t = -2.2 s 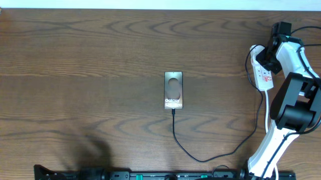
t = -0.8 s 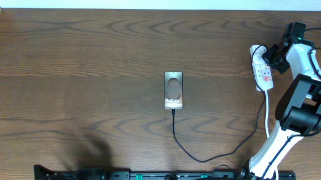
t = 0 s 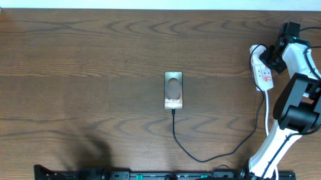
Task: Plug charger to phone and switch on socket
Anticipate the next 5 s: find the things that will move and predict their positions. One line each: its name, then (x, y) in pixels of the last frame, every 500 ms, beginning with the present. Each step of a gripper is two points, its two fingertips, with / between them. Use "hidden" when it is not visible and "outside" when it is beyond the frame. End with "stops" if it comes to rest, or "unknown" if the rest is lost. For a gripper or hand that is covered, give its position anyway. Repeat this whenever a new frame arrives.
robot's left gripper: outside/(36, 165) outside/(36, 165) outside/(36, 165) outside/(36, 165) outside/(36, 165) outside/(36, 165) outside/(35, 166) outside/(34, 168) (30, 138)/(47, 121) (74, 108)/(95, 99) (74, 108)/(96, 99)
robot's right gripper: (269, 65)/(269, 65) (269, 65)/(269, 65) (268, 65)/(268, 65) (268, 65)/(268, 65) (267, 66)/(267, 66) (263, 65)/(263, 65) outside outside outside outside outside

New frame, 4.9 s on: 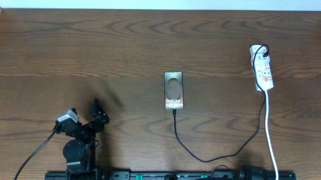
robot's left gripper: (74, 108)/(96, 99) (74, 107)/(96, 99) (74, 107)/(96, 99) (77, 106)/(99, 99) (80, 105)/(103, 99) (79, 105)/(103, 100) (80, 105)/(107, 103) stops
robot's right gripper: outside outside outside outside outside outside outside outside outside (268, 101)/(290, 109) (258, 96)/(281, 105)

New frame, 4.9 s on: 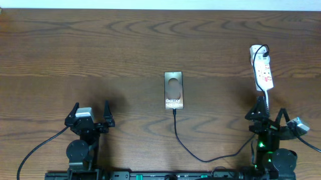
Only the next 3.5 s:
robot's right gripper: (261, 97)/(281, 108) (245, 98)/(271, 103) (236, 102)/(265, 103) stops

